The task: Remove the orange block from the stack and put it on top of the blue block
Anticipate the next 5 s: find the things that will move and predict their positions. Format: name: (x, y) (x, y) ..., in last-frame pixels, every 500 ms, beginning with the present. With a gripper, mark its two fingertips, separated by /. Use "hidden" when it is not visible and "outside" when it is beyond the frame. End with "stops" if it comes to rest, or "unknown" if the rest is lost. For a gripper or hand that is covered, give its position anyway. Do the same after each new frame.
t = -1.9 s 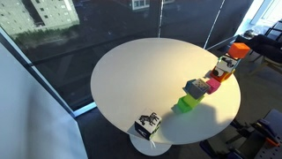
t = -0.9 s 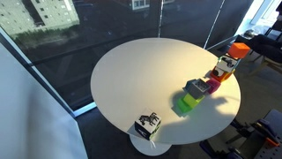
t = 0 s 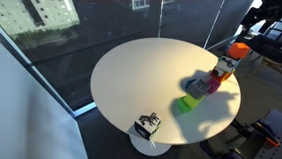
orange block: (238, 51) (238, 51) (238, 51) (238, 51) (238, 51) (238, 51) (238, 51) (239, 48) (237, 47) (229, 53) (221, 60)
gripper: (261, 33)/(243, 36) (260, 38)/(242, 40) (258, 40)/(240, 42) (258, 40)/(240, 42) (257, 42)/(239, 44) (251, 45)/(233, 47) (244, 49)/(230, 50) (242, 47)/(233, 48) (241, 44)/(232, 45) (232, 51)/(223, 52) (223, 61)/(215, 63)

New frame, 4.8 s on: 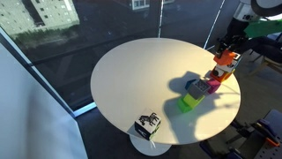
orange block: (224, 57) (216, 65) (207, 73) (202, 77) (199, 78) (196, 79) stops
gripper: (227, 56)/(218, 58) (217, 67)/(208, 69) (209, 72)/(201, 74) (204, 75)/(196, 77) (199, 77)/(191, 79) (203, 74)/(189, 78) (211, 68)/(195, 73) (231, 62)/(214, 69) (257, 60)/(241, 69) (278, 54)/(266, 65) outside/(277, 58)

